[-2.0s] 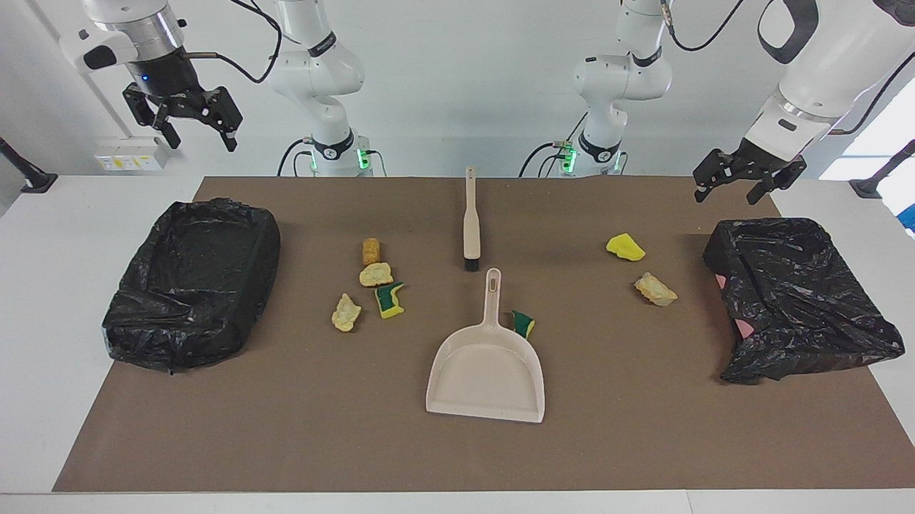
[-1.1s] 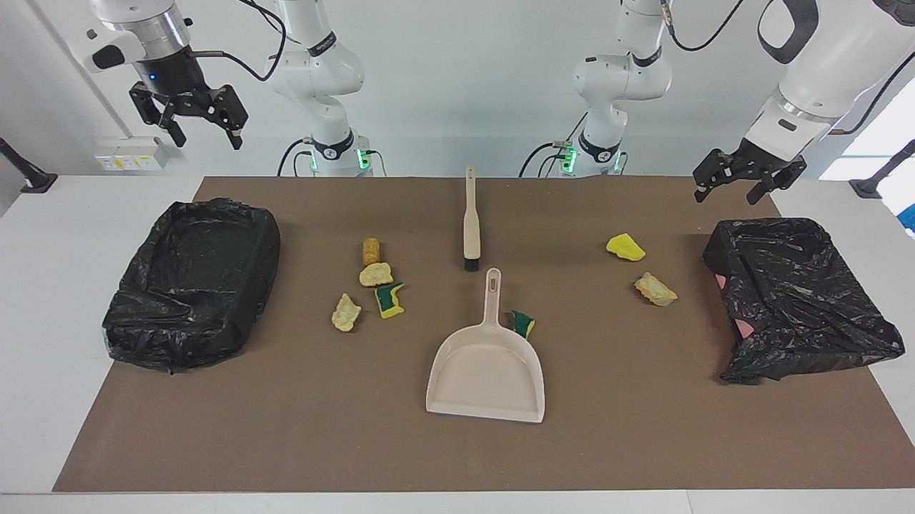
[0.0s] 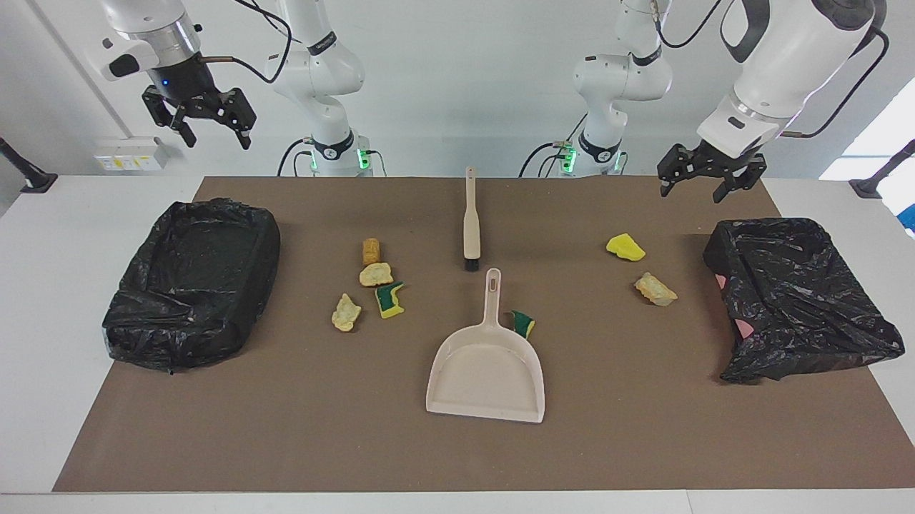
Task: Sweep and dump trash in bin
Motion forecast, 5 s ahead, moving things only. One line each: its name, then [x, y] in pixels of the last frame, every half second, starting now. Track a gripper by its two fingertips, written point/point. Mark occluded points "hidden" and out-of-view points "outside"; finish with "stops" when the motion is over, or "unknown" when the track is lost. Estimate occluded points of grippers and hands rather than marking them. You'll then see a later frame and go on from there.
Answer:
beige hand brush: [470, 224] [470, 224] [470, 224] [470, 224] [470, 224] [469, 224] [494, 219] [556, 218] [627, 217] [634, 209] [615, 239]
yellow sponge piece: [625, 247] [625, 247] [625, 247] [625, 247] [625, 247] [625, 247] [625, 247] [625, 247] [625, 247] [625, 247] [617, 268]
robot's left gripper: [665, 193]/[714, 199] [602, 196]/[647, 205] [527, 188]/[567, 197] [466, 190]/[500, 198] [451, 195]/[483, 202] [459, 200]/[477, 202] [487, 191]/[497, 190] [539, 187]/[549, 184] [592, 198]/[599, 191] [601, 198]/[606, 190] [584, 221]/[590, 215]
robot's right gripper: [195, 144]/[246, 146] [196, 143]/[247, 145] [197, 143]/[247, 146] [197, 143]/[247, 145] [197, 143]/[247, 145] [197, 142]/[247, 144] [197, 142]/[247, 144] [222, 155]/[273, 157] [337, 234]/[383, 238] [408, 276]/[450, 278] [453, 293]/[494, 295]

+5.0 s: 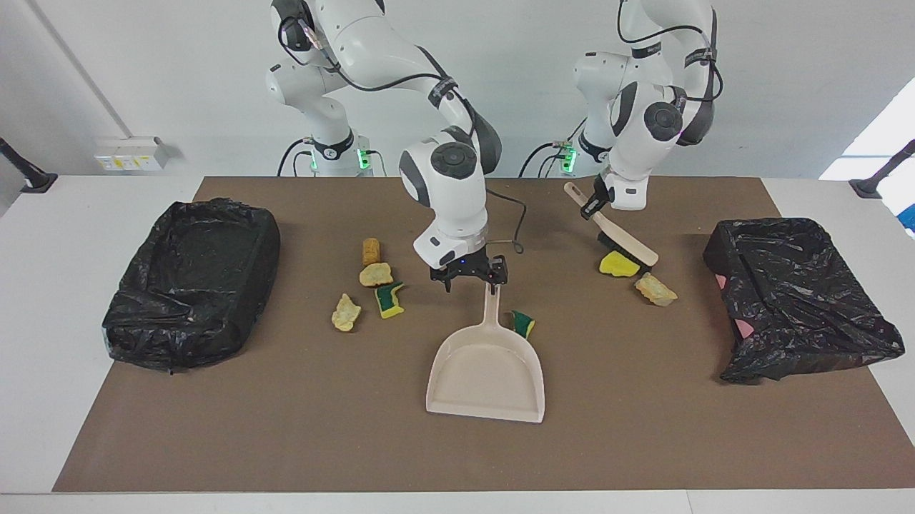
beige hand brush: [616, 236] [607, 264] [643, 268] [676, 268] [653, 270] [626, 279] [602, 280] [570, 284] [514, 267] [535, 268] [556, 258]
beige dustpan: [486, 363] [486, 363] [486, 363] [483, 361] [445, 340] [430, 300] [463, 299] [485, 300] [487, 301] [489, 301] [474, 303]
yellow sponge piece: [619, 264] [595, 298] [596, 296] [596, 296] [596, 296] [587, 294] [575, 292] [544, 288] [490, 279] [482, 278] [470, 280]
tan crumpled scrap: [655, 288] [647, 303] [643, 304] [646, 303] [633, 305] [610, 312] [586, 313] [550, 314] [490, 299] [482, 301] [467, 303]
small green and yellow sponge piece: [523, 324] [523, 324] [523, 324] [523, 324] [522, 326] [522, 327] [522, 327] [526, 330] [509, 331] [506, 332] [487, 338]
robot's left gripper: [585, 218]/[591, 213] [577, 239]/[586, 236] [617, 236]/[626, 234] [660, 238]/[669, 236] [638, 242]/[647, 241] [606, 249]/[616, 248] [585, 250]/[595, 249] [556, 255]/[566, 255] [508, 238]/[518, 240] [522, 235]/[532, 236] [545, 228]/[555, 228]
robot's right gripper: [451, 290]/[492, 293] [463, 297]/[504, 298] [469, 296]/[509, 295] [476, 300]/[489, 300] [416, 285]/[431, 280] [359, 262]/[367, 251] [401, 285]/[405, 273] [423, 288]/[426, 277] [426, 287]/[429, 276] [427, 287]/[430, 276] [415, 287]/[420, 275]

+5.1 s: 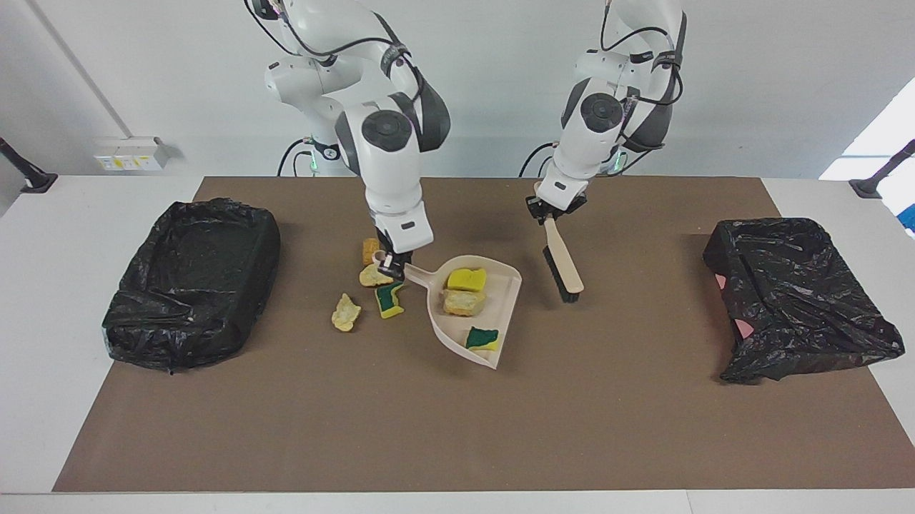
beige hand brush: [559, 254] [524, 225] [499, 212] [491, 210] stops
beige dustpan: [469, 304] [340, 266] [213, 236] [174, 221] [170, 223] [163, 227] [154, 227] [151, 227] [163, 227] [224, 239] [316, 273]
yellow sponge piece: [466, 280] [351, 241] [232, 214] [198, 204] [202, 210] [201, 218] [198, 220] [199, 229] [187, 246] hidden [182, 248]
tan crumpled scrap: [462, 303] [336, 263] [213, 234] [184, 223] [207, 233] [225, 244] [223, 246] [223, 246] [223, 246] hidden [223, 246]
small green and yellow sponge piece: [482, 340] [342, 304] [210, 274] [178, 256] [188, 258] [195, 266] [210, 273] [209, 273] [207, 273] hidden [207, 273]
robot's left gripper: [540, 223]/[550, 221] [503, 196]/[512, 195] [485, 186]/[495, 185] [489, 204]/[519, 195] [521, 234]/[554, 225] [576, 255]/[614, 255] [647, 235]/[692, 238] [673, 216]/[719, 219] stops
robot's right gripper: [398, 277]/[404, 266] [266, 219]/[278, 208] [130, 192]/[144, 182] [91, 175]/[102, 164] [87, 184]/[96, 173] [88, 191]/[95, 179] [80, 188]/[86, 175] [74, 185]/[80, 173] [72, 179]/[76, 166] [162, 184]/[170, 174] [263, 209]/[277, 203]

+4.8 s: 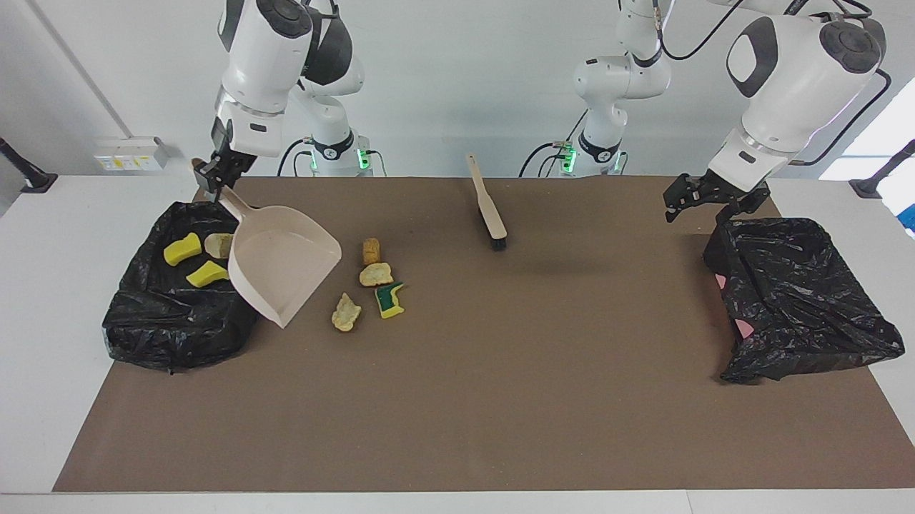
beige dustpan: [277, 257] [372, 298] [454, 345] [494, 375] [505, 379] stops
robot's left gripper: [671, 219]/[718, 222] [671, 219]/[718, 222] [671, 219]/[718, 222] [671, 219]/[718, 222] [668, 219]/[715, 222] [665, 231]/[713, 235] [613, 267]/[660, 271] [536, 299]/[580, 303] [497, 308]/[539, 311] [488, 317]/[528, 319] [500, 321]/[514, 322]
robot's right gripper: [215, 199]/[227, 192] [336, 228]/[351, 225] [439, 275]/[454, 274] [491, 310]/[505, 310] [495, 315]/[509, 315] [474, 280]/[513, 279] [461, 195]/[501, 192] [458, 169]/[492, 163] [465, 182]/[495, 175] [466, 183]/[493, 176] [474, 180]/[482, 178]

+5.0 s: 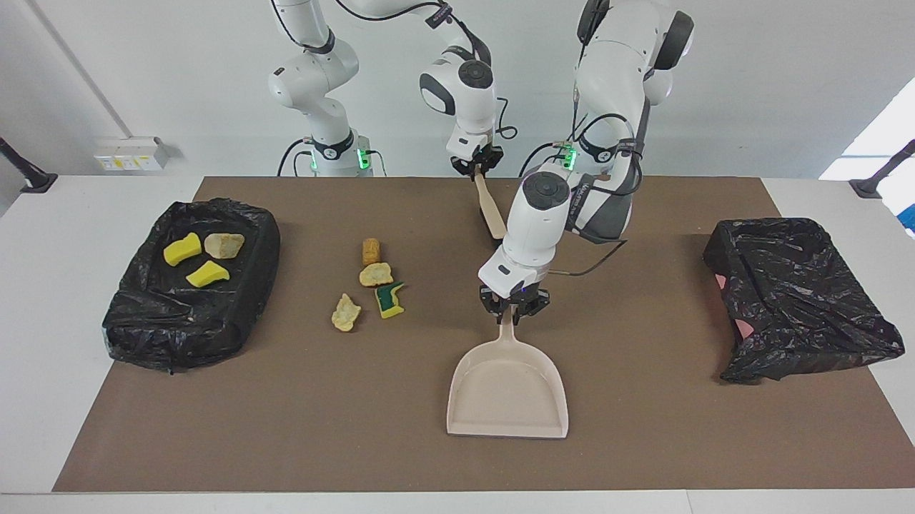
beige hand brush: [488, 208] [478, 211] [428, 227] [374, 247] [344, 266] [330, 280] [351, 269] [333, 261] [368, 260] [427, 255] [402, 245]
beige dustpan: [508, 381] [507, 381] [506, 381] [505, 380] [510, 363] [512, 338] [492, 291] [483, 271] [475, 268] [465, 263] [459, 259]
green and yellow sponge piece: [389, 300] [389, 300] [389, 300] [389, 300] [389, 300] [389, 300] [411, 294] [422, 291] [434, 290] [474, 280] [463, 274]
pale yellow crumpled scrap: [345, 313] [345, 313] [345, 313] [345, 313] [345, 313] [355, 308] [385, 296] [395, 293] [409, 292] [450, 283] [440, 280]
pale yellow oval scrap: [376, 274] [376, 274] [376, 274] [376, 274] [376, 274] [376, 274] [391, 267] [397, 264] [411, 262] [442, 250] [439, 257]
robot's left gripper: [499, 321]/[515, 322] [500, 321]/[515, 322] [500, 319]/[515, 321] [499, 316]/[518, 319] [509, 309]/[523, 311] [543, 273]/[556, 280] [544, 248]/[552, 257] [533, 236]/[538, 246] [529, 241]/[534, 250] [517, 238]/[521, 248] [512, 240]/[515, 250]
robot's right gripper: [473, 180]/[483, 177] [464, 179]/[473, 177] [415, 183]/[425, 182] [366, 211]/[376, 211] [310, 230]/[321, 229] [315, 243]/[325, 242] [367, 230]/[377, 230] [323, 218]/[333, 218] [362, 222]/[372, 221] [420, 216]/[429, 214] [400, 202]/[410, 200]

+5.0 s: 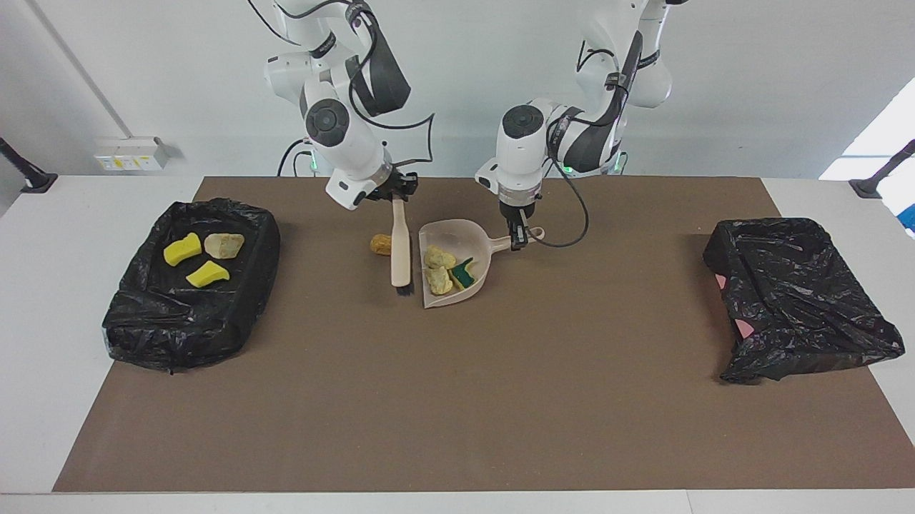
beige hand brush: [400, 244] [353, 217] [374, 235] [421, 237] [413, 243] [402, 233] [436, 215] [456, 221] [460, 229] stops
beige dustpan: [459, 258] [462, 257] [458, 251] [457, 252] [466, 262] [473, 277] [526, 284] [606, 271] [693, 254] [779, 240] [827, 248]
green and yellow sponge piece: [462, 274] [464, 271] [460, 266] [465, 266] [474, 275] [487, 290] [542, 300] [626, 290] [713, 272] [800, 254] [833, 261]
pale yellow crumpled scrap: [439, 280] [442, 275] [439, 270] [444, 272] [453, 280] [466, 295] [520, 304] [599, 294] [687, 274] [776, 259] [797, 278]
pale yellow oval scrap: [439, 257] [444, 249] [442, 243] [463, 237] [462, 244] [470, 256] [521, 261] [597, 247] [679, 230] [764, 220] [779, 235]
orange-brown nugget: [386, 244] [387, 244] [400, 246] [445, 246] [443, 253] [457, 269] [508, 275] [587, 263] [673, 243] [757, 231] [768, 250]
robot's left gripper: [513, 240]/[515, 250] [514, 240]/[516, 250] [510, 235]/[512, 244] [508, 236]/[510, 245] [517, 246]/[520, 256] [527, 260]/[531, 270] [587, 268]/[592, 280] [677, 252]/[684, 265] [762, 235]/[770, 247] [854, 212]/[864, 223] outside
robot's right gripper: [393, 200]/[404, 198] [343, 172]/[353, 172] [368, 198]/[378, 197] [423, 200]/[432, 198] [407, 205]/[417, 203] [388, 194]/[398, 193] [433, 176]/[443, 176] [454, 186]/[464, 186] [458, 200]/[468, 200] [434, 218]/[469, 218] [376, 241]/[416, 244]

